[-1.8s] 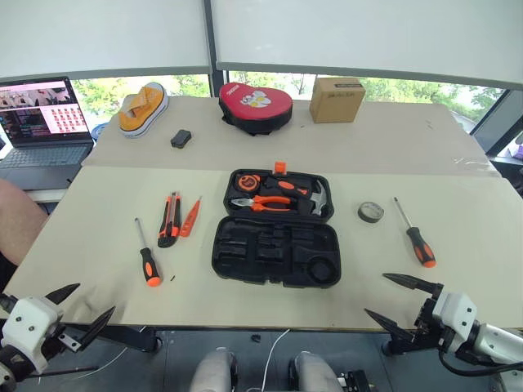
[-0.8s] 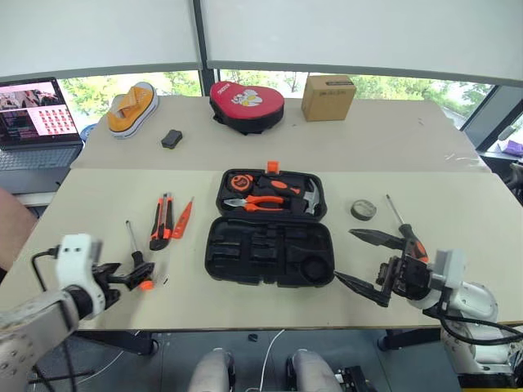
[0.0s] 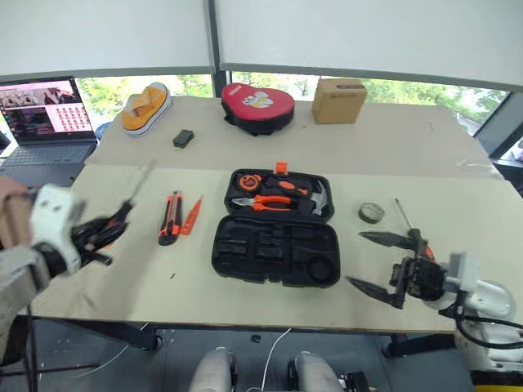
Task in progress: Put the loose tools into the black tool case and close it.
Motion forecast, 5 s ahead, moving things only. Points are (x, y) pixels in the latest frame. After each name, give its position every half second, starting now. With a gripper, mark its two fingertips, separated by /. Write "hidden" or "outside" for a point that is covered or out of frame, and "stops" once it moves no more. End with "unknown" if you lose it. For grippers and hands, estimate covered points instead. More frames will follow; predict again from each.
black and orange screwdriver: (124, 209) (261, 231) (263, 228) stops
black and orange screwdriver: (413, 235) (413, 235) (413, 235) (413, 235) (413, 235) (413, 235) (413, 235) (413, 235) (413, 235) (402, 233) (347, 233)
left gripper: (114, 217)/(127, 224) (244, 231)/(245, 240) (248, 226)/(249, 234) (244, 220)/(245, 229) (259, 215)/(260, 223) (266, 217)/(266, 223) (241, 193)/(250, 213) (224, 202)/(233, 239) (232, 227)/(235, 272) (236, 224)/(242, 270) (215, 227)/(226, 268)
right gripper: (358, 234)/(345, 277) (368, 220)/(353, 259) (356, 229)/(341, 266) (353, 230)/(340, 268) (351, 235)/(338, 272) (351, 236)/(337, 272) (405, 248)/(379, 272) (448, 249)/(415, 263) (441, 240)/(415, 250) (413, 237)/(401, 242) (357, 231)/(349, 239)

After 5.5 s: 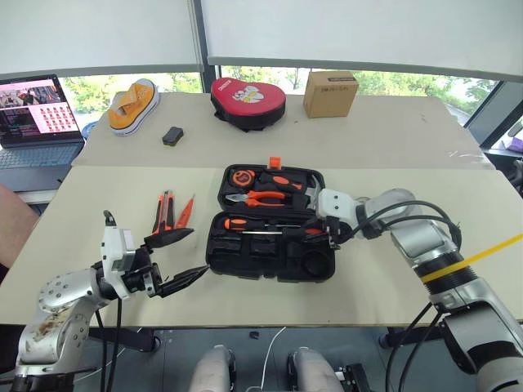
orange voltage tester pen: (187, 218) (187, 218) (187, 218) (187, 218) (187, 218) (187, 218) (187, 218) (186, 217) (202, 208) (232, 215) (248, 235)
left gripper: (195, 229)/(209, 265) (190, 233)/(205, 269) (186, 236)/(201, 272) (135, 243)/(158, 270) (83, 265)/(113, 275) (151, 225)/(171, 230) (185, 208)/(202, 210) (182, 216)/(198, 216) (195, 208)/(205, 214) (222, 213)/(225, 222) (239, 233)/(239, 241)
right gripper: (301, 226)/(297, 237) (292, 228)/(291, 237) (280, 231)/(282, 238) (291, 227)/(287, 237) (356, 221)/(343, 249) (363, 210)/(346, 244) (355, 206)/(339, 242) (353, 207)/(337, 242) (351, 204)/(336, 242) (343, 208)/(330, 249) (332, 218)/(321, 257)

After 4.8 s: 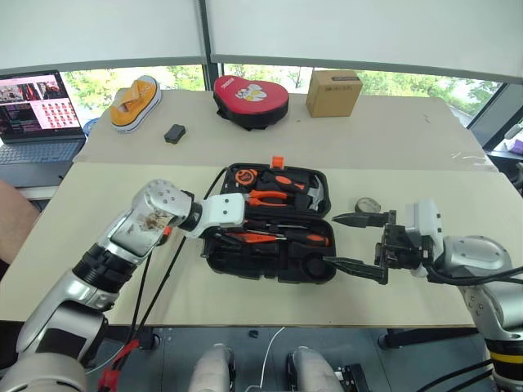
left gripper: (244, 234)/(244, 243) (241, 234)/(241, 242) (247, 231)/(246, 242) (260, 215)/(254, 232) (254, 229)/(250, 235) (253, 232)/(250, 240) (251, 233)/(249, 243) (246, 228)/(245, 239) (243, 234)/(243, 242) (247, 230)/(245, 240) (253, 216)/(250, 236)
right gripper: (332, 219)/(322, 259) (331, 219)/(321, 258) (331, 221)/(320, 259) (329, 223)/(319, 260) (329, 224)/(319, 259) (328, 226)/(318, 261) (328, 227)/(317, 262) (328, 226)/(315, 261) (326, 229)/(315, 264) stops

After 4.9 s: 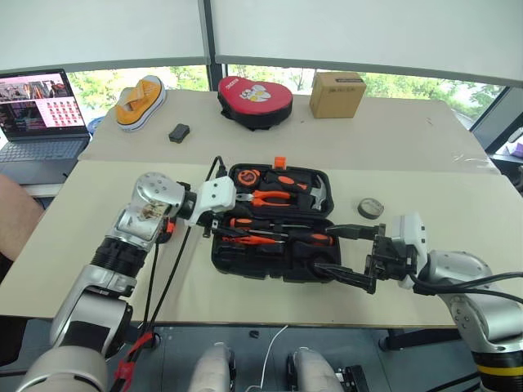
orange and black utility knife: (165, 220) (165, 220) (165, 220) (165, 220) (165, 220) (165, 220) (164, 217) (180, 209) (256, 254) (260, 260) (265, 262)
left gripper: (253, 214)/(249, 235) (255, 222)/(251, 237) (257, 231)/(253, 239) (256, 232)/(251, 238) (113, 236)/(142, 256) (95, 227)/(130, 234) (146, 221)/(167, 224) (172, 207)/(185, 220) (246, 244)/(247, 267) (249, 249)/(249, 268) (259, 235)/(259, 256)
right gripper: (325, 230)/(314, 265) (325, 231)/(313, 265) (324, 231)/(313, 265) (324, 231)/(312, 265) (356, 225)/(342, 262) (345, 218)/(334, 257) (335, 215)/(323, 252) (339, 222)/(328, 260) (350, 245)/(343, 287) (354, 241)/(344, 283) (353, 239)/(342, 280)

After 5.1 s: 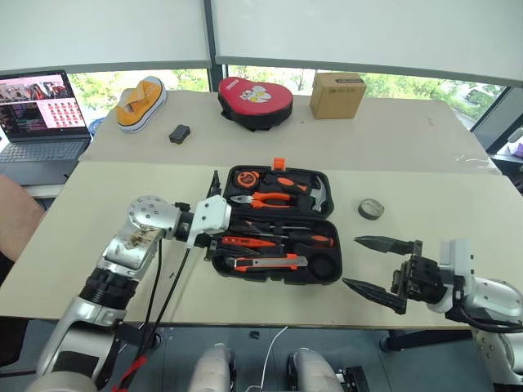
roll of black tape: (367, 209) (367, 209) (367, 209) (367, 209) (367, 209) (367, 209) (367, 209) (361, 205) (356, 201) (346, 208) (320, 261)
left gripper: (261, 232)/(261, 253) (273, 258)/(270, 264) (272, 250)/(264, 256) (269, 250)/(264, 255) (261, 257)/(258, 261) (250, 250)/(249, 259) (198, 218)/(209, 247) (207, 222)/(215, 255) (215, 226)/(221, 264) (222, 231)/(226, 274) (219, 243)/(221, 287)
right gripper: (353, 238)/(342, 279) (351, 237)/(339, 275) (349, 236)/(337, 275) (348, 236)/(336, 274) (348, 236)/(336, 274) (361, 238)/(345, 274) (434, 266)/(404, 283) (404, 241)/(383, 255) (374, 217)/(361, 227) (345, 208)/(339, 216) (319, 262)/(312, 272)

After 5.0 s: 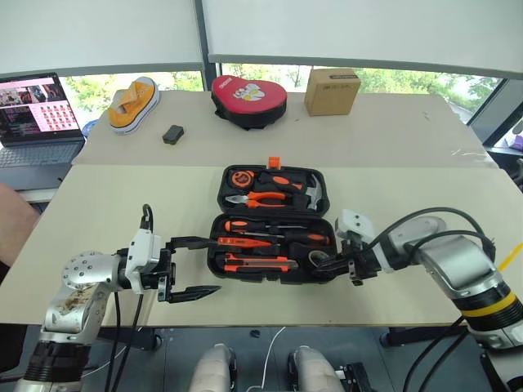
black and orange screwdriver: (260, 225) (260, 225) (260, 225) (261, 234) (262, 243) (264, 241) (266, 239) (266, 238) (262, 238) hidden hidden
black and orange screwdriver: (293, 237) (293, 237) (293, 237) (296, 246) (299, 255) (300, 252) (302, 249) (302, 247) (299, 247) hidden hidden
orange voltage tester pen: (246, 241) (246, 241) (246, 241) (247, 251) (248, 261) (251, 259) (253, 256) (254, 255) (250, 256) hidden hidden
orange and black utility knife: (258, 264) (258, 264) (258, 264) (260, 274) (261, 284) (264, 281) (267, 278) (267, 277) (265, 278) hidden hidden
roll of black tape: (320, 261) (320, 263) (320, 263) (324, 273) (328, 283) (330, 280) (331, 276) (332, 273) (331, 273) hidden hidden
black tool case: (274, 227) (274, 227) (274, 227) (276, 235) (278, 243) (280, 240) (282, 237) (282, 233) (280, 236) (278, 280) (278, 280)
left gripper: (219, 243)/(221, 287) (200, 229)/(211, 262) (204, 200)/(207, 204) (212, 221)/(212, 225) (209, 233)/(213, 240) (218, 221)/(220, 228) (226, 210)/(227, 215) (227, 203)/(227, 208) (207, 211)/(211, 219) (185, 242)/(192, 256) (214, 234)/(216, 237)
right gripper: (319, 262)/(312, 272) (321, 257)/(320, 283) (343, 210)/(339, 215) (338, 222)/(335, 226) (344, 223)/(340, 229) (338, 216)/(335, 223) (332, 210)/(329, 216) (330, 205)/(328, 211) (345, 213)/(342, 220) (360, 267)/(355, 282) (346, 333)/(344, 337)

